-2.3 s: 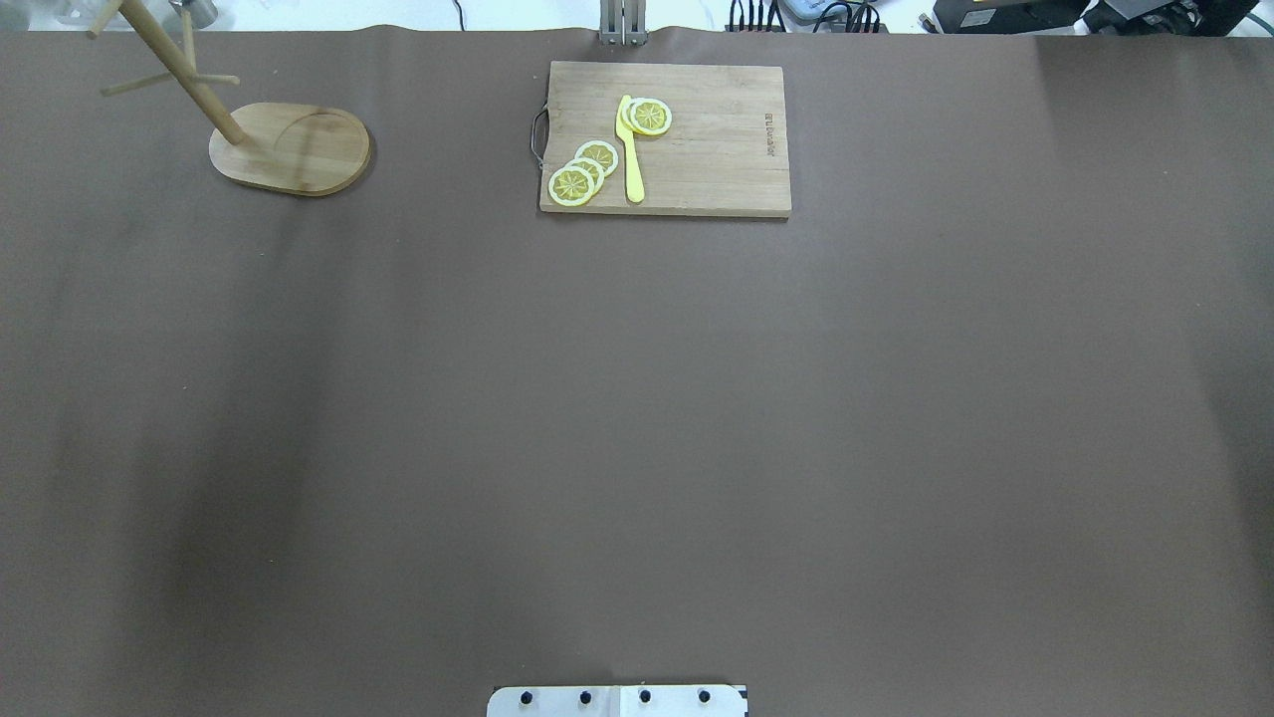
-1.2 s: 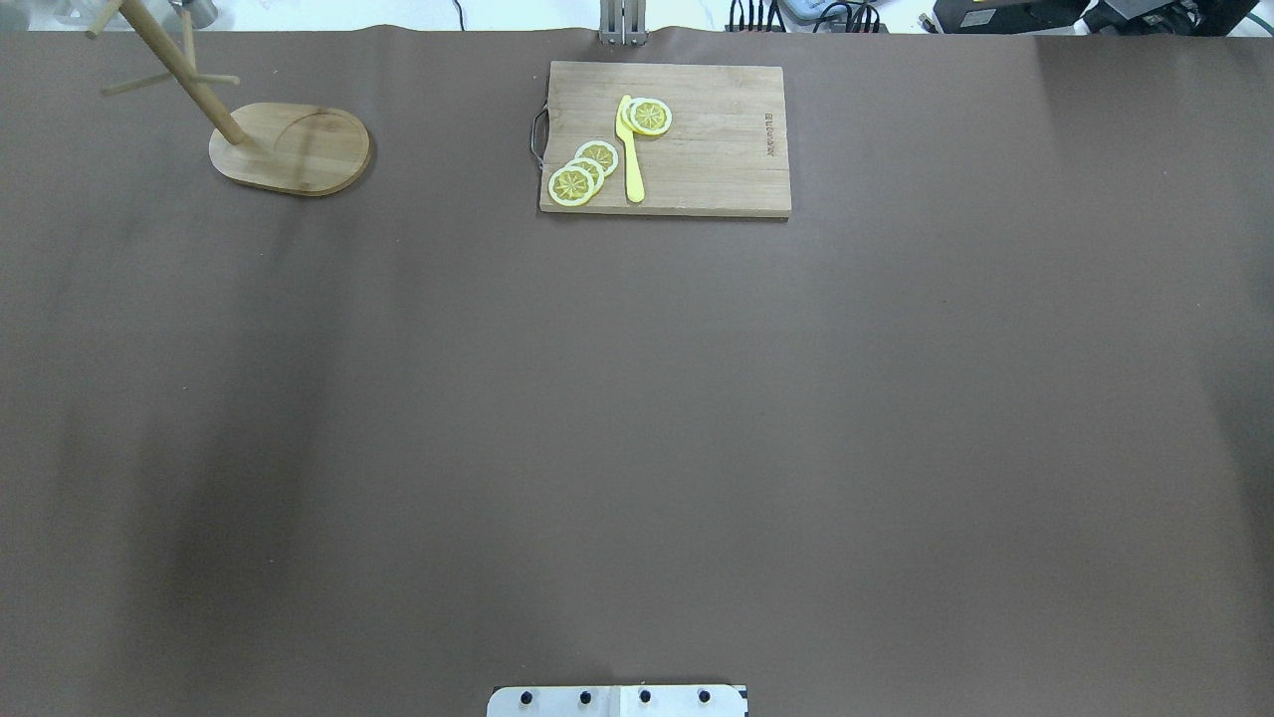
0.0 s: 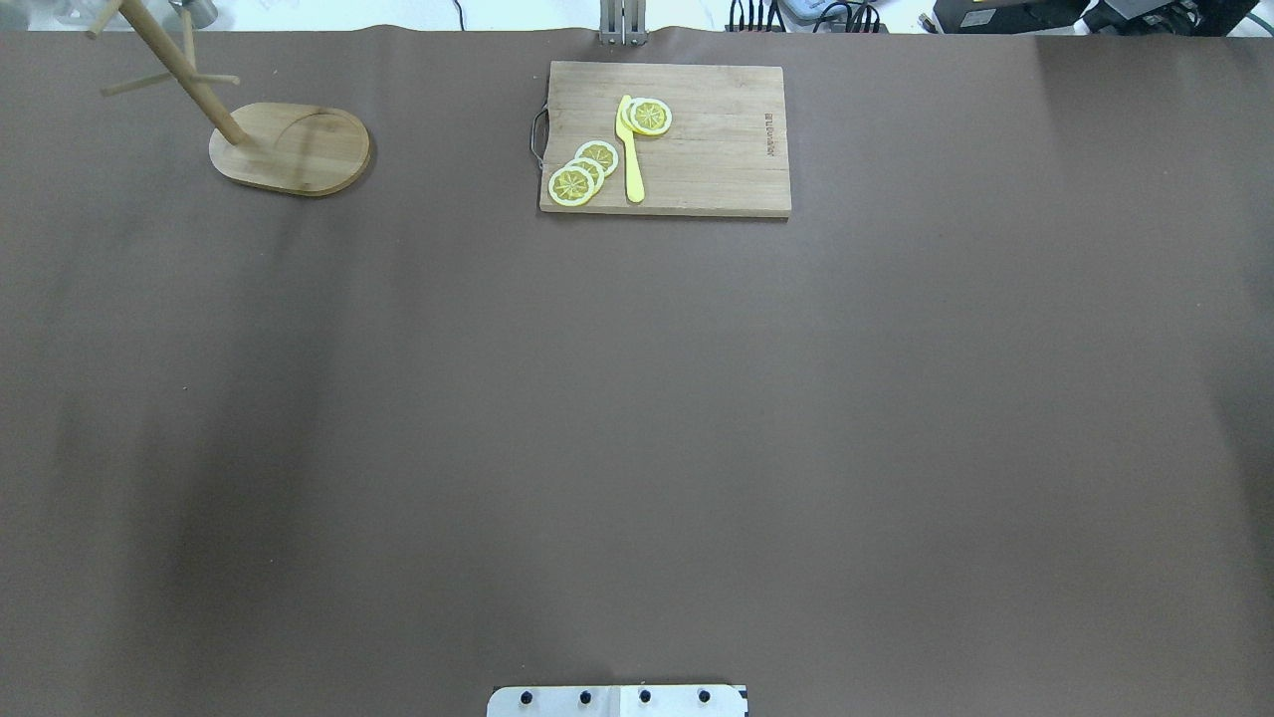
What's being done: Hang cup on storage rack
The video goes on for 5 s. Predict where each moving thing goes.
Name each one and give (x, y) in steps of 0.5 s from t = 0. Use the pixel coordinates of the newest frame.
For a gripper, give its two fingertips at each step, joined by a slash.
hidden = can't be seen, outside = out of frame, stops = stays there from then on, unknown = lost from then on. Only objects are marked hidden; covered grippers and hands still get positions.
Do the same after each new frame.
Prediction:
blue cup with yellow interior: hidden hidden (1240, 275) (1084, 210) (847, 218) (697, 239) (645, 256) (632, 272) (629, 284) stops
robot's right gripper: outside outside outside (1142, 196)/(1146, 198) (889, 225)/(892, 226) (731, 244)/(734, 246) (676, 258)/(679, 260) (666, 281)/(669, 283) (664, 288)/(667, 290) (639, 272)/(672, 289) (651, 215)/(722, 256)

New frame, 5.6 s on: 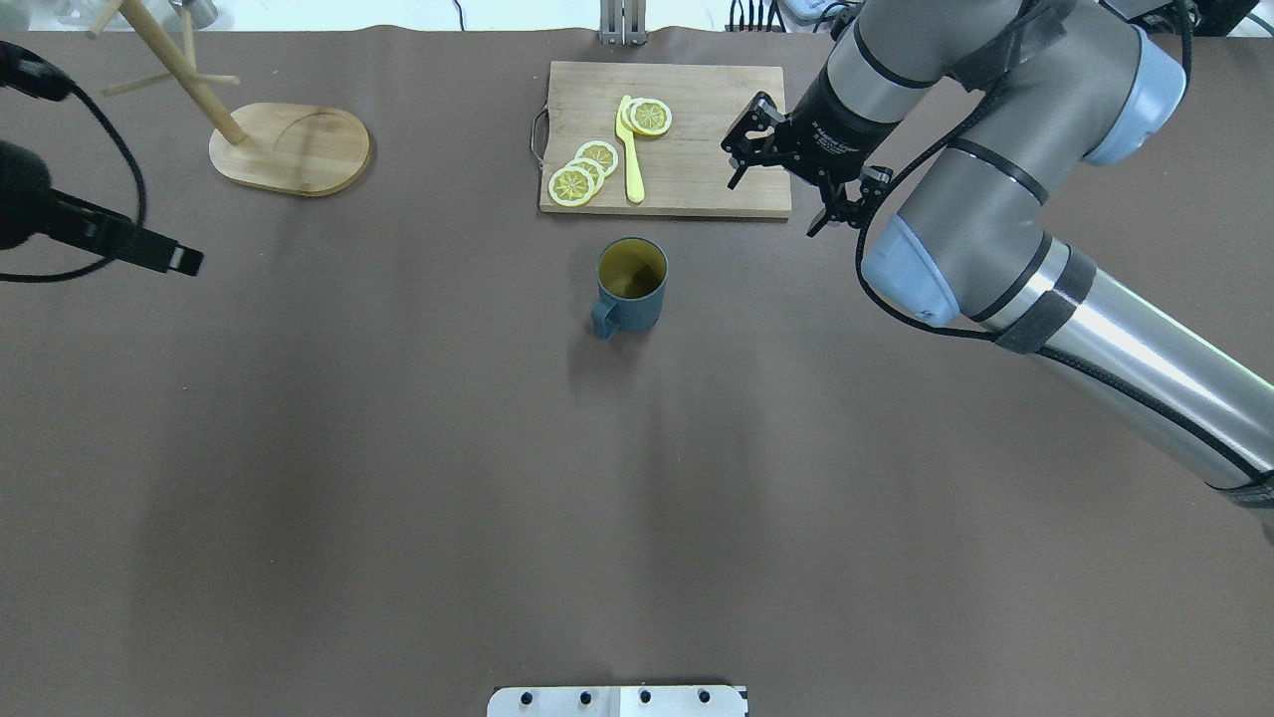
blue cup with yellow interior: (631, 285) (631, 285) (631, 285) (631, 285) (631, 285) (631, 285) (631, 285) (632, 277) (633, 270) (598, 202) (537, 102)
robot's left gripper: (137, 239)/(204, 267) (403, 328)/(472, 356) (500, 351)/(564, 381) (531, 320)/(590, 354) (550, 302)/(606, 338) (566, 304)/(613, 334) (578, 307)/(610, 327) (583, 309)/(612, 327) (600, 311)/(613, 318) (579, 237)/(593, 243) (521, 152)/(536, 150)
robot's right gripper: (738, 187)/(810, 229) (793, 189)/(864, 227) (859, 181)/(932, 215) (868, 180)/(941, 213) (871, 184)/(944, 214) (871, 186)/(944, 216) (871, 187)/(944, 216) (871, 189)/(944, 217) (871, 190)/(944, 218) (870, 189)/(943, 217) (863, 182)/(937, 210)

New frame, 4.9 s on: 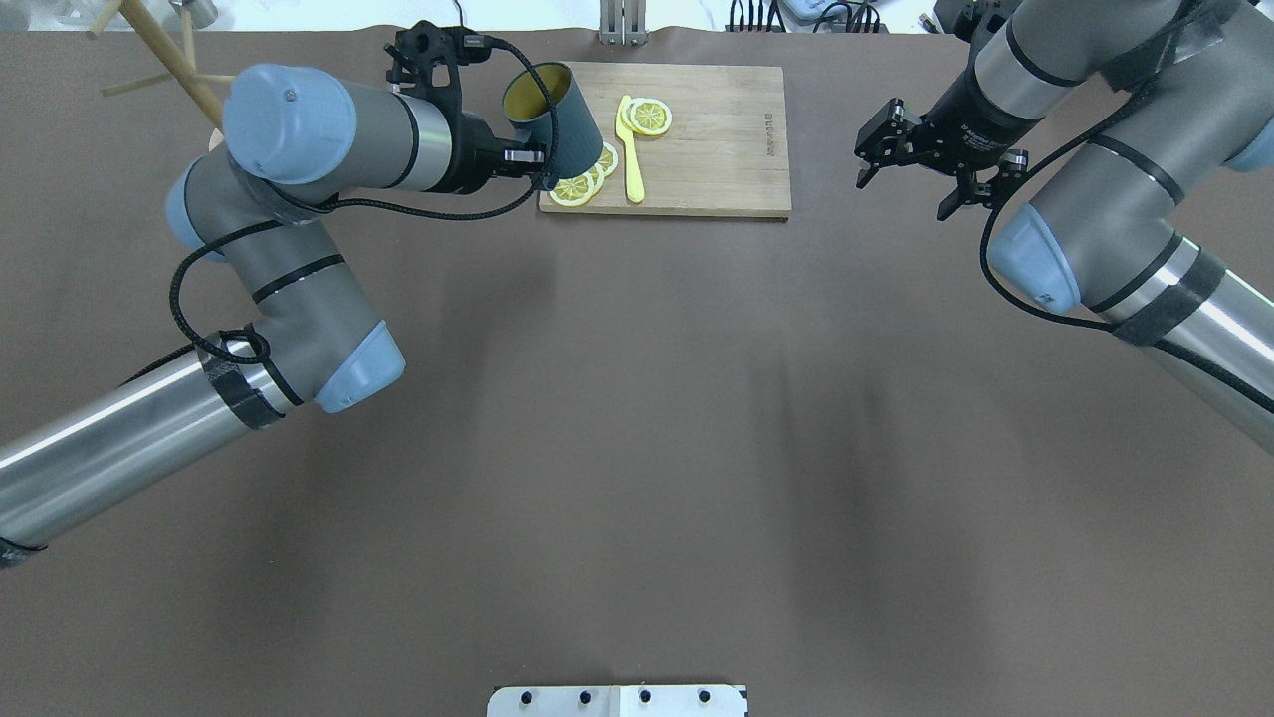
blue cup with yellow interior: (553, 121) (506, 66) hidden hidden hidden hidden hidden hidden hidden hidden hidden
robot's left gripper: (532, 167)/(547, 167) (468, 71)/(480, 61) outside outside outside outside outside outside outside outside outside
robot's right gripper: (864, 184)/(938, 212) (859, 176)/(934, 204) (848, 170)/(923, 197) (834, 170)/(910, 196) (831, 172)/(907, 198) (829, 174)/(905, 199) (827, 177)/(903, 201) (825, 179)/(901, 203) stops

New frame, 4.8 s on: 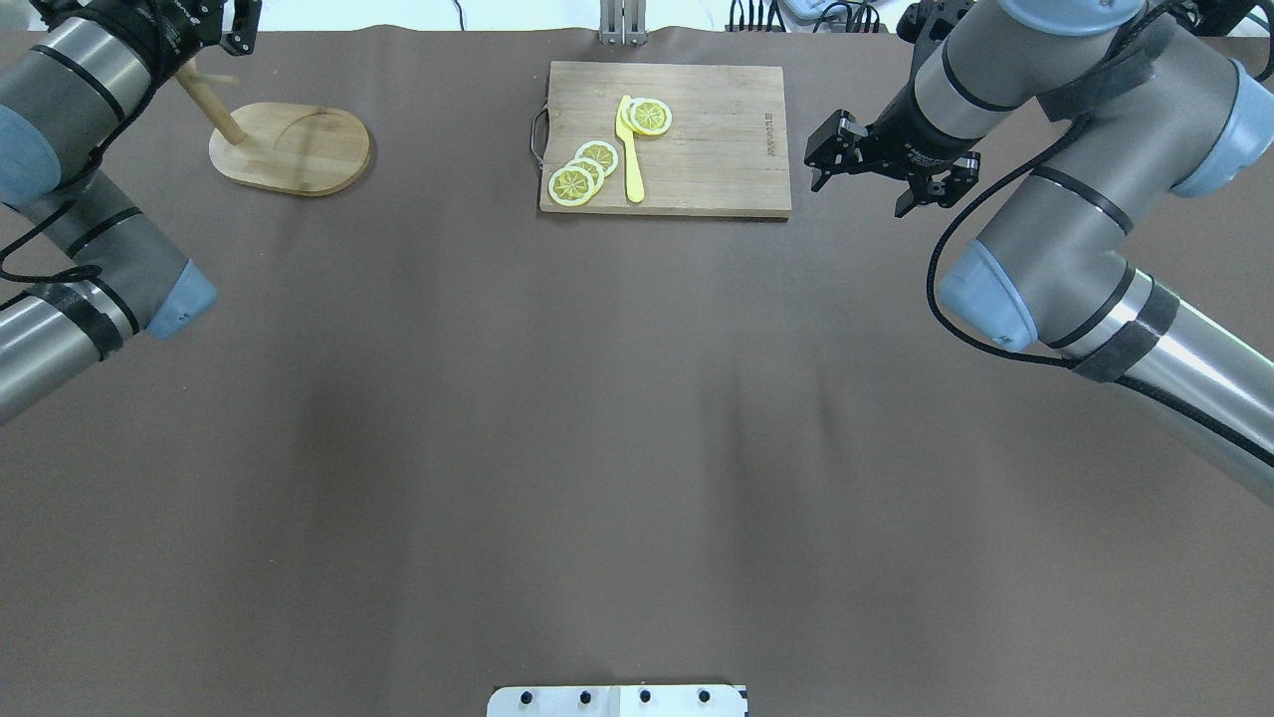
robot's left gripper: outside outside outside outside outside outside outside outside (219, 9)/outside (222, 21)/outside (236, 51)/outside
robot's right gripper: (820, 186)/(896, 209) (823, 187)/(899, 209) (819, 189)/(895, 210) (815, 194)/(891, 214) (815, 196)/(892, 217) (815, 199)/(892, 220) (813, 202)/(890, 222) (808, 208)/(885, 228) stops

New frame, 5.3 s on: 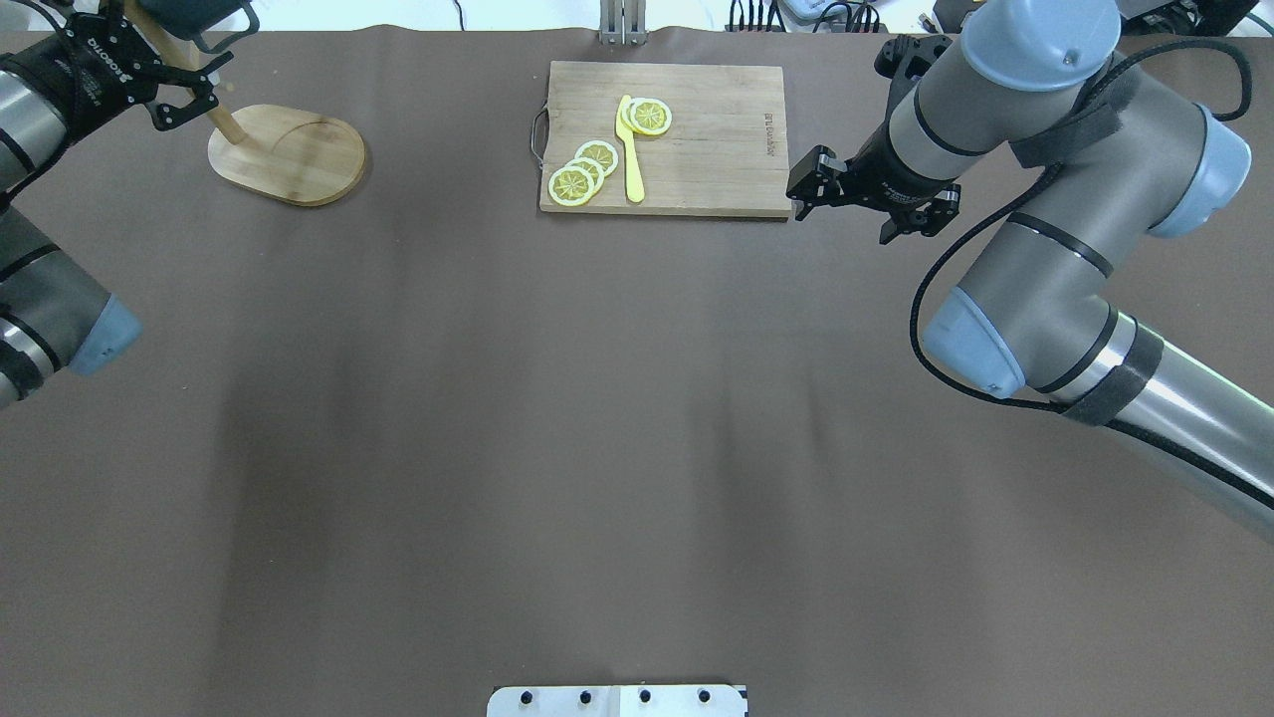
robot's left gripper: (228, 54)/outside (144, 38)/outside outside outside outside outside outside outside outside outside outside
robot's right gripper: (804, 215)/(881, 235) (825, 225)/(903, 245) (886, 231)/(963, 252) (986, 236)/(1066, 252) (1132, 258)/(1219, 263) outside outside outside outside outside outside

